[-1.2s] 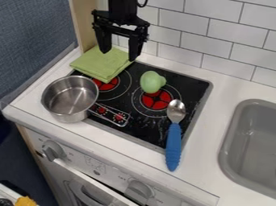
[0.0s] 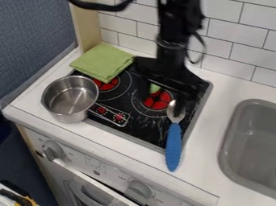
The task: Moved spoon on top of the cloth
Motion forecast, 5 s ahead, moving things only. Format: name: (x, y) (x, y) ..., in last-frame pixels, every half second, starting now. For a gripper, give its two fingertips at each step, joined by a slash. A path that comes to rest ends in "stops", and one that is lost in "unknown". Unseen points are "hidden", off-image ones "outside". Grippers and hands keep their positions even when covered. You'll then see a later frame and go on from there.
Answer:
spoon with blue handle: (174, 135) (174, 135) (174, 135) (174, 135) (177, 134) (171, 114) (147, 80) (123, 59) (103, 48) (105, 53) (104, 58)
black robot gripper: (142, 101)/(176, 116) (153, 119)/(188, 134) (155, 131)/(189, 144) (162, 135)/(191, 145) (167, 133)/(188, 142) (161, 112)/(180, 118) (138, 83)/(154, 81) (117, 65)/(129, 58) (99, 54)/(107, 46) (103, 59)/(110, 51) (103, 64)/(109, 55)

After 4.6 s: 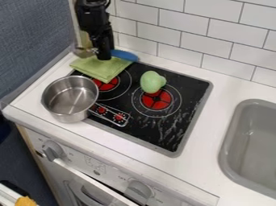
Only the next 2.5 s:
spoon with blue handle: (107, 53) (104, 59) (102, 63) stops
black robot gripper: (105, 60)/(111, 51) (102, 65)/(108, 56) (102, 66)/(111, 54) (106, 57)/(120, 44) (130, 60)/(155, 52) (149, 62)/(183, 57)

